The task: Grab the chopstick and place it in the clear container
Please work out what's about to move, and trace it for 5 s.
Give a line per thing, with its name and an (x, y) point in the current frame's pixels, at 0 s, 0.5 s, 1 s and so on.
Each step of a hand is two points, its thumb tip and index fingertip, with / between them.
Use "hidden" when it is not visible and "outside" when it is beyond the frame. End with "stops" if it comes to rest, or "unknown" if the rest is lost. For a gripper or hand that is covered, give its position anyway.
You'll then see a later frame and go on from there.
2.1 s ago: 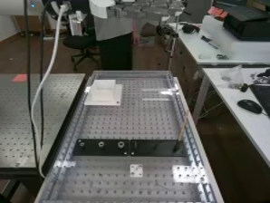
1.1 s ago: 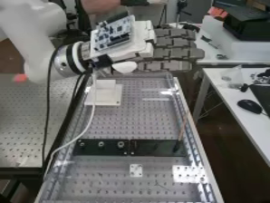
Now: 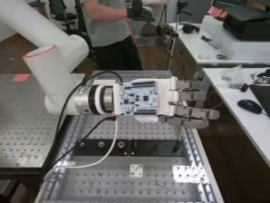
five-fingered robot hand: (178, 86)/(204, 85) (181, 97)/(210, 105) (183, 111)/(204, 116) (182, 113)/(200, 116) (184, 114)/(200, 116) (185, 113)/(195, 115) (185, 114)/(195, 115) (185, 115)/(196, 117) (184, 115)/(195, 118) (184, 116)/(196, 118) (184, 117)/(194, 118)
gloved human hand: (149, 11)/(154, 20) (152, 17)/(155, 27) (152, 20)/(155, 28) (152, 22)/(156, 29) stops

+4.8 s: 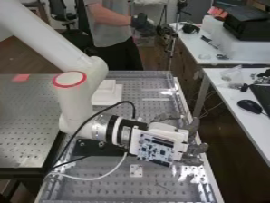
wooden chopstick: (183, 128) (183, 128) (183, 128) (183, 128) (183, 128) (182, 127) (182, 126) hidden hidden (175, 93) (167, 83)
five-fingered robot hand: (183, 117)/(196, 119) (184, 118)/(190, 118) (185, 119)/(192, 118) (185, 118)/(200, 119) (184, 119)/(195, 119) (182, 121)/(186, 119) (183, 119)/(188, 117) (186, 113)/(191, 111) (186, 97)/(193, 96) (178, 75)/(186, 74) (166, 62)/(174, 62)
gloved human hand: (153, 22)/(156, 28) (153, 23)/(156, 27) (154, 22)/(156, 27) (153, 22)/(157, 29) (153, 22)/(156, 28) (154, 22)/(156, 26) (154, 19)/(156, 23) (155, 16)/(157, 19) (155, 9)/(157, 13) outside outside

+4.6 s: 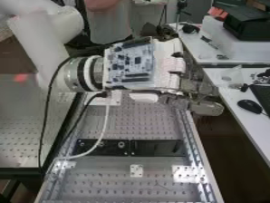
wooden chopstick: (175, 93) (165, 80) (155, 68) (148, 62) (148, 66) (151, 74) (153, 82) (155, 88) (155, 89) (155, 90) (155, 92)
five-fingered robot hand: (176, 70)/(184, 69) (164, 60)/(171, 60) (152, 51)/(158, 51) (146, 48)/(151, 49) (147, 55)/(152, 57) (153, 66)/(158, 67) (159, 77)/(165, 77) (162, 84)/(168, 84) (162, 87)/(168, 86) (163, 87)/(169, 87) (163, 86)/(172, 87)

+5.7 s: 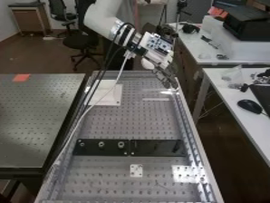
five-fingered robot hand: (162, 73)/(176, 75) (162, 53)/(184, 51) (156, 35)/(183, 33) (158, 36)/(184, 32) (162, 34)/(192, 27) (170, 28)/(204, 19) (178, 27)/(215, 18) (180, 27)/(216, 17) (180, 27)/(216, 17) (178, 24)/(213, 14) (170, 26)/(203, 18)
bare human hand: outside outside outside (171, 27)/(177, 28) (195, 23)/(203, 22) (235, 16)/(247, 11) (236, 17)/(248, 12) (236, 17)/(248, 12) (236, 17)/(248, 12) outside outside

